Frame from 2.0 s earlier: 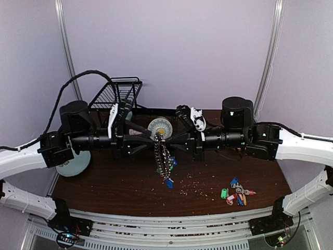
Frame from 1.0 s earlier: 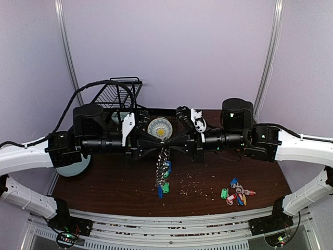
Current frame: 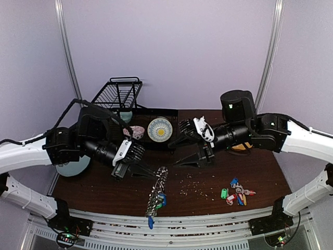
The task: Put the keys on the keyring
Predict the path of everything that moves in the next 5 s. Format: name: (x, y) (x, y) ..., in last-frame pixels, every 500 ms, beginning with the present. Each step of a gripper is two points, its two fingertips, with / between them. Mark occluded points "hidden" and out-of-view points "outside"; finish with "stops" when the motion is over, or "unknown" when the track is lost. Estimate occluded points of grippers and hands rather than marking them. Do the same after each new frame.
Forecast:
large metal keyring disc with tagged keys: (157, 192) (158, 193) (158, 197) (157, 193) (156, 194) (158, 187) (176, 174) (174, 173) (169, 168) (158, 147) (151, 132)
left gripper: (158, 176)/(157, 178) (159, 183)/(158, 185) (158, 183)/(157, 185) (157, 182)/(156, 184) (156, 183)/(155, 185) (153, 175)/(152, 184) (150, 160)/(151, 183) (161, 164)/(163, 175) (162, 164)/(162, 170) (155, 147)/(156, 150) (147, 134)/(149, 137)
right gripper: (168, 146)/(173, 165) (165, 165)/(169, 181) (165, 169)/(168, 184) (163, 160)/(167, 176) (158, 172)/(164, 189) (163, 173)/(165, 179) (170, 160)/(170, 164) (171, 159)/(171, 164) (174, 153)/(175, 165) (171, 146)/(169, 156) (154, 137)/(154, 140)

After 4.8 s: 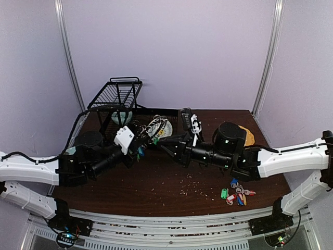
large metal keyring disc with tagged keys: (151, 133) (150, 130) (149, 130) (149, 130) (149, 130) (150, 130) (150, 136) (154, 156) (156, 171) (155, 172) (154, 173)
left gripper: (148, 135)/(149, 138) (146, 133)/(147, 136) (145, 132)/(147, 135) (145, 132)/(147, 135) (145, 132)/(147, 135) (146, 133)/(147, 136) (146, 137)/(147, 140) (149, 155)/(150, 159) (152, 170)/(152, 173) (153, 172)/(152, 175) (153, 173)/(152, 176)
right gripper: (157, 141)/(157, 143) (149, 132)/(149, 135) (144, 127)/(145, 130) (145, 135)/(146, 138) (145, 129)/(146, 133) (147, 129)/(147, 132) (154, 118)/(154, 121) (157, 129)/(158, 132) (153, 152)/(156, 155) (150, 162)/(153, 164) (148, 171)/(151, 173)

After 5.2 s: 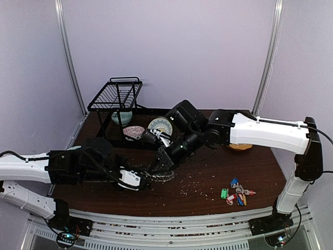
large metal keyring disc with tagged keys: (154, 173) (156, 171) (159, 184) (160, 180) (161, 175) (159, 173) (161, 176) (160, 164) (155, 162) (152, 161) (152, 162)
left gripper: (153, 173)/(152, 176) (156, 171)/(155, 174) (159, 169)/(159, 172) (159, 163)/(159, 167) (159, 158)/(159, 161) (161, 156)/(161, 159) (159, 156)/(159, 159) (156, 149)/(157, 152) (154, 145)/(155, 148) stops
right gripper: (147, 170)/(150, 173) (152, 167)/(155, 169) (157, 166)/(159, 168) (158, 160)/(160, 163) (160, 154)/(160, 157) (161, 153)/(162, 156) (161, 154)/(161, 157) (180, 132)/(180, 135) (219, 170)/(224, 171) (226, 186)/(236, 186) (228, 187)/(236, 187)

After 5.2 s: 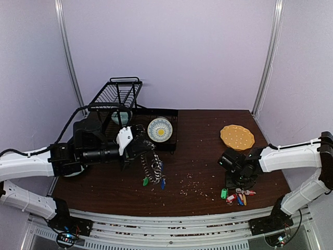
key with blue tag: hidden hidden hidden (165, 161) (160, 159) (157, 157) (157, 155) (156, 160) (154, 165) (152, 168) (155, 166)
right gripper: (228, 187)/(235, 187) (223, 184)/(227, 185) (192, 168)/(194, 170) (162, 153)/(163, 155) (157, 150)/(158, 153) (154, 148)/(155, 150) (153, 145)/(154, 148) (153, 146)/(154, 148) (154, 141)/(154, 147) (154, 138)/(153, 148) (149, 143)/(149, 150)

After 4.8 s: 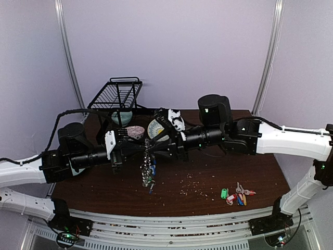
large metal keyring disc with tagged keys: (148, 164) (147, 164) (157, 161) (153, 170) (155, 170) (151, 167) (150, 162) (148, 163) (145, 163) (138, 165) (141, 166)
key with blue tag: (153, 167) (156, 166) (160, 152) (162, 161) (161, 162) (159, 165) (158, 164) (154, 165) (150, 165) (144, 159) (146, 168)
left gripper: (146, 147)/(146, 149) (147, 147)/(147, 149) (153, 148)/(153, 152) (155, 147)/(155, 157) (154, 150)/(154, 153) (148, 149)/(148, 152) (146, 147)/(146, 150) (145, 147)/(145, 150) (142, 148)/(142, 151) (137, 148)/(137, 151) (137, 148)/(137, 151)
right gripper: (150, 142)/(149, 151) (148, 145)/(148, 149) (152, 142)/(153, 145) (155, 150)/(156, 153) (154, 149)/(156, 152) (150, 151)/(152, 154) (151, 145)/(152, 152) (149, 146)/(150, 150) (146, 146)/(147, 151) (139, 147)/(140, 150) (144, 145)/(146, 156)

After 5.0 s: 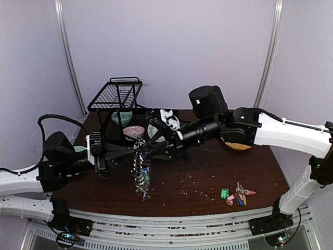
large metal keyring disc with tagged keys: (141, 166) (139, 166) (142, 164) (153, 161) (152, 170) (153, 166) (155, 169) (152, 170) (150, 167) stops
key with blue tag: (146, 169) (145, 168) (147, 168) (158, 156) (159, 160) (158, 162) (159, 162) (157, 161) (157, 162) (157, 164) (157, 166)
left gripper: (137, 148)/(137, 151) (137, 148)/(137, 151) (138, 148)/(138, 151) (148, 144)/(148, 148) (150, 148)/(150, 152) (151, 149)/(151, 152) (151, 149)/(151, 152) (150, 148)/(150, 152) (148, 143)/(150, 155) (147, 146)/(148, 154) (147, 149)/(147, 153)
right gripper: (145, 145)/(146, 157) (139, 144)/(141, 154) (137, 146)/(138, 149) (148, 143)/(149, 145) (151, 148)/(152, 151) (150, 150)/(152, 153) (150, 149)/(152, 153) (149, 149)/(151, 152) stops

